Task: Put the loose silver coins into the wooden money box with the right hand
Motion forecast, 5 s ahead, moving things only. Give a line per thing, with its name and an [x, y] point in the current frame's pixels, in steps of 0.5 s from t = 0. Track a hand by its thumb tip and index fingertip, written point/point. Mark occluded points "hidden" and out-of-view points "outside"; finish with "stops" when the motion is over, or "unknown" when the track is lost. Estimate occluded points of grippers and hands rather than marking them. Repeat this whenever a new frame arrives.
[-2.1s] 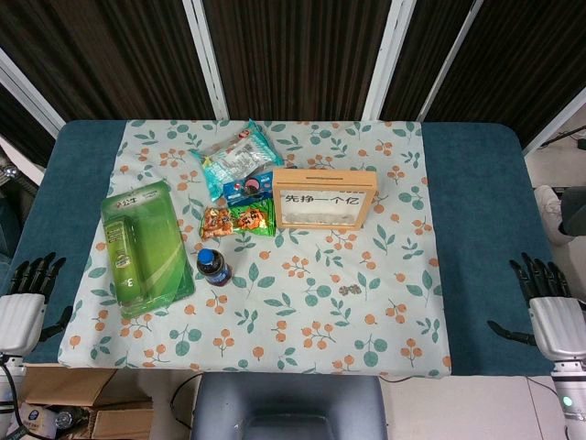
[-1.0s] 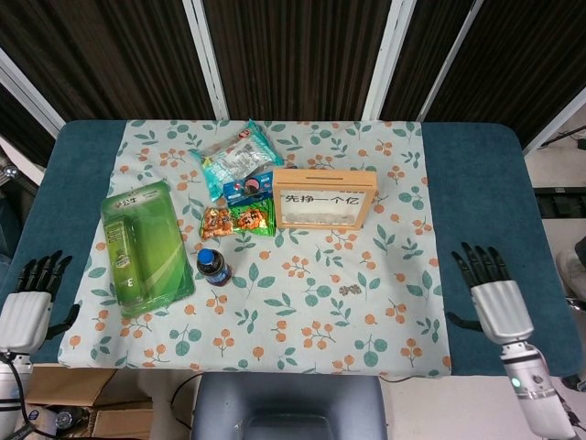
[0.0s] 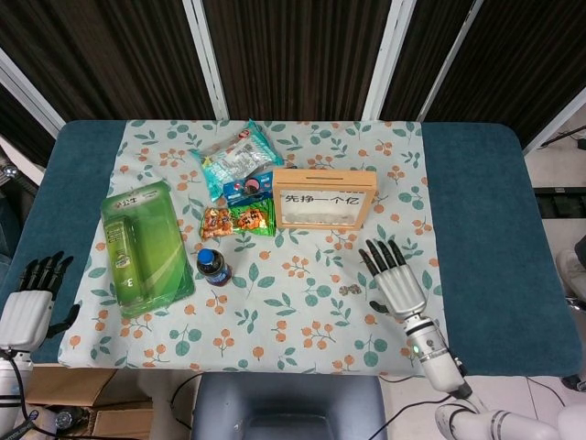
silver coin: [354, 289] [354, 289] [354, 289] [354, 289] [354, 289] [354, 289] [354, 289] [354, 289] [354, 291] [354, 289] [349, 265]
right robot hand: [370, 302]/[360, 250] [364, 297]/[350, 262] [361, 302]/[352, 278] [359, 302]/[353, 282] [359, 300]/[353, 283] [359, 298]/[354, 286] [357, 297]/[355, 288] [355, 295]/[353, 287] [355, 295]/[354, 287] [354, 291]/[354, 285] [349, 268]/[349, 262]

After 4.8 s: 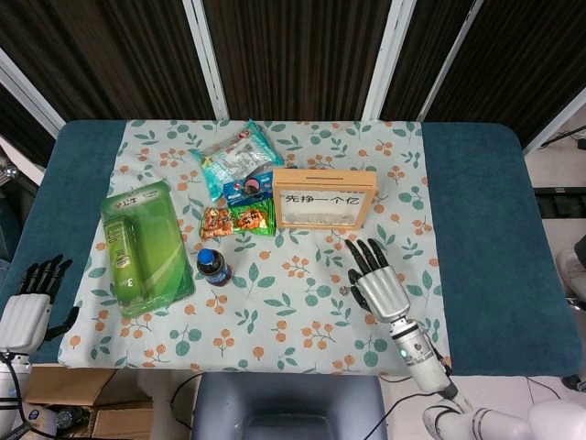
silver coin: [353, 286] [344, 235] hidden hidden hidden hidden hidden hidden hidden hidden hidden
left robot hand: [76, 307]/[71, 260] [73, 307]/[67, 259] [70, 306]/[62, 258] [68, 303]/[60, 256] [65, 304]/[57, 257] [60, 304]/[52, 257] [60, 304]/[51, 256] [63, 302]/[55, 255] [66, 302]/[58, 254] [64, 305]/[55, 258] [62, 305]/[54, 258]
right robot hand: [353, 288]/[353, 282] [343, 237]/[344, 231] [336, 181]/[339, 175] [337, 179]/[339, 172] [332, 177]/[334, 170] [329, 179]/[330, 171] [330, 179]/[326, 146] [351, 195]/[343, 146] [403, 271]/[390, 230] [376, 298]/[360, 258] [355, 304]/[344, 279]

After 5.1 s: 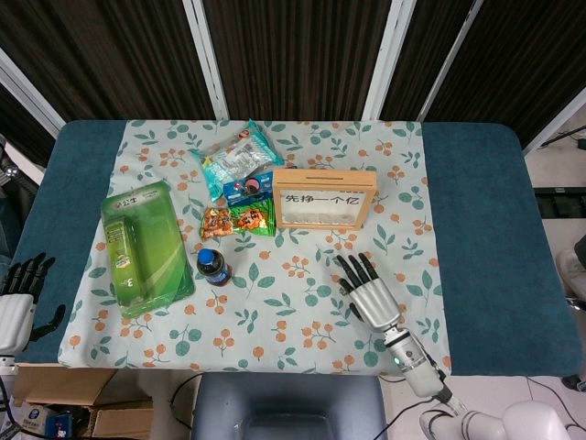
silver coin: [343, 291] [343, 291] [343, 291] [343, 291] [343, 291] [345, 291] [344, 292] [344, 291] [344, 281] [341, 245] hidden
right robot hand: [351, 304]/[342, 282] [347, 301]/[342, 289] [348, 299]/[343, 287] [347, 297]/[343, 287] [346, 294]/[343, 287] [345, 293]/[343, 286] [344, 296]/[341, 284] [343, 293]/[342, 284] [343, 283]/[342, 276] [340, 247]/[342, 241] [335, 176]/[337, 169]

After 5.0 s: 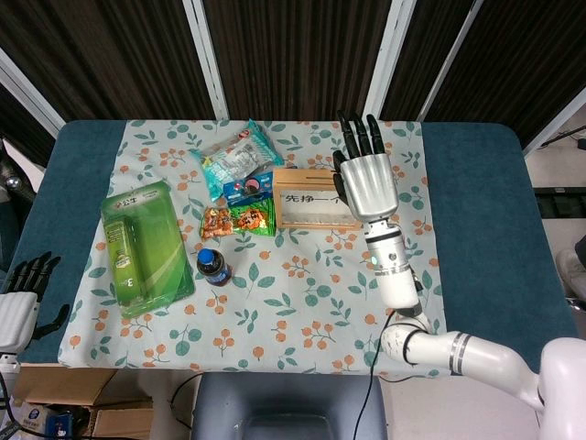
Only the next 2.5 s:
right robot hand: [335, 176]/[337, 169] [326, 178]/[327, 169] [323, 180]/[324, 171] [322, 181]/[322, 168] [325, 179]/[322, 147] [338, 175]/[330, 126]

